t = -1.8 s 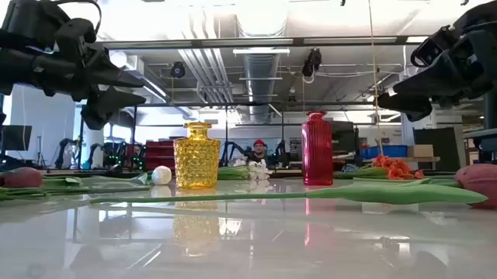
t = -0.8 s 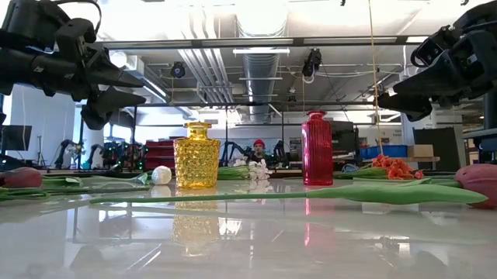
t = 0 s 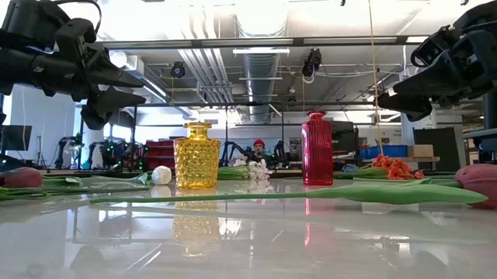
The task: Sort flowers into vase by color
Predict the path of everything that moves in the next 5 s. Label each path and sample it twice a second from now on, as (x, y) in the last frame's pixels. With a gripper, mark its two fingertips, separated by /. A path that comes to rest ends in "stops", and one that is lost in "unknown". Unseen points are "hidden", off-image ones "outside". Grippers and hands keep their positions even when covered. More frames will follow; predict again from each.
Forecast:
robot's left gripper: (145, 101)/(144, 88) (145, 101)/(144, 88) (145, 101)/(144, 88) (145, 101)/(144, 88) (147, 95)/(146, 83) (151, 65)/(149, 50) outside (147, 18)/outside (151, 57)/(144, 36) (157, 40)/(148, 19) (186, 22)/outside
robot's right gripper: (395, 100)/(381, 113) (395, 100)/(381, 113) (395, 100)/(381, 113) (395, 100)/(381, 113) (395, 100)/(381, 113) (385, 76)/(375, 97) (404, 19)/(381, 51) (410, 13)/(394, 52) (404, 53)/(399, 87) (392, 86)/(394, 116) (404, 57)/(389, 91)

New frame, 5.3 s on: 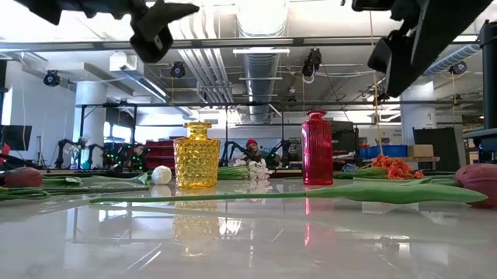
red tulip with long green stem: (326, 193) (326, 193) (327, 193) (328, 173) (307, 74) (275, 14) (261, 14) (248, 17) (235, 30) (230, 45) (228, 49)
robot's left gripper: (196, 5)/outside outside (188, 2)/outside outside outside outside outside outside outside outside outside
robot's right gripper: (415, 65)/(393, 92) (407, 136)/(382, 147) (418, 204)/(397, 200) (421, 189)/(420, 189) (345, 56)/(345, 56) outside (274, 4)/(274, 3) (258, 8)/(258, 8) (247, 16)/(247, 16) (247, 23)/(247, 23) (244, 22)/(244, 22)

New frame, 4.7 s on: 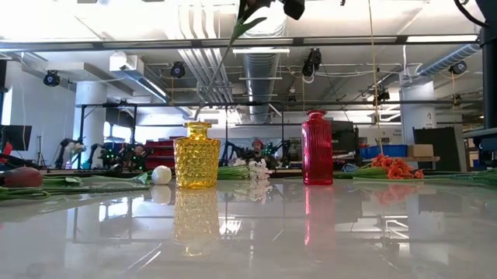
red tulip with long green stem: (229, 48) (227, 49) (226, 53) (221, 53) (215, 52) (222, 63) (216, 78) (210, 92) stops
robot's right gripper: (245, 22)/(245, 22) (243, 23)/(243, 22) (244, 26)/(244, 26) (241, 28)/(240, 28) (235, 22)/(235, 22) (237, 31)/(237, 31) (240, 36)/(234, 32) (235, 26)/(223, 17) outside outside outside

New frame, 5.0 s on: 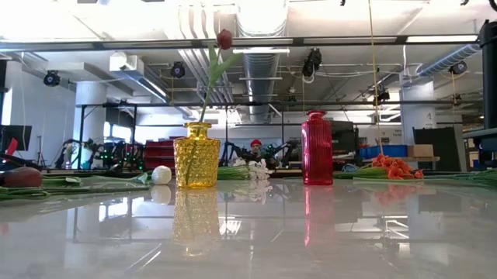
bunch of orange-red flowers: (23, 194) (23, 194) (23, 194) (23, 194) (23, 194) (23, 194) (23, 194) (23, 194) (24, 177) (61, 105) (211, 49)
robot's left gripper: outside outside outside (105, 23)/outside (54, 62)/(42, 37) (49, 160)/(49, 162) (64, 178)/(63, 183) (69, 200)/(69, 207) (67, 196)/(67, 196) (135, 66)/(135, 66) outside
robot's right gripper: outside outside/(377, 3) (402, 52)/(410, 62) (407, 79)/(414, 87) (359, 62)/(352, 73) (327, 70)/(319, 79) (327, 63)/(319, 73) (329, 62)/(321, 72) (334, 57)/(324, 69) (320, 28)/(306, 36) outside

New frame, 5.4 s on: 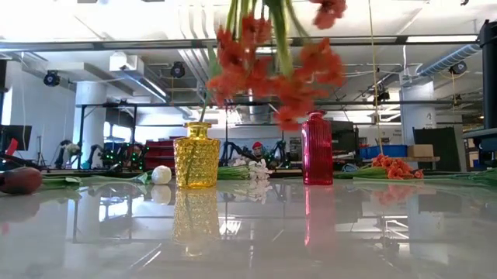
bunch of orange-red flowers: (272, 40) (264, 57) (296, 28) (320, 5) (310, 4) (299, 3) (298, 3) (301, 2) hidden hidden hidden

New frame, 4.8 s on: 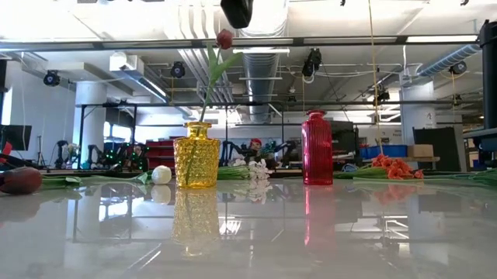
bunch of orange-red flowers: hidden hidden hidden hidden hidden hidden hidden hidden hidden (335, 16) (317, 27)
robot's right gripper: outside outside outside outside outside outside outside outside outside (327, 10)/(328, 11) (313, 33)/(314, 34)

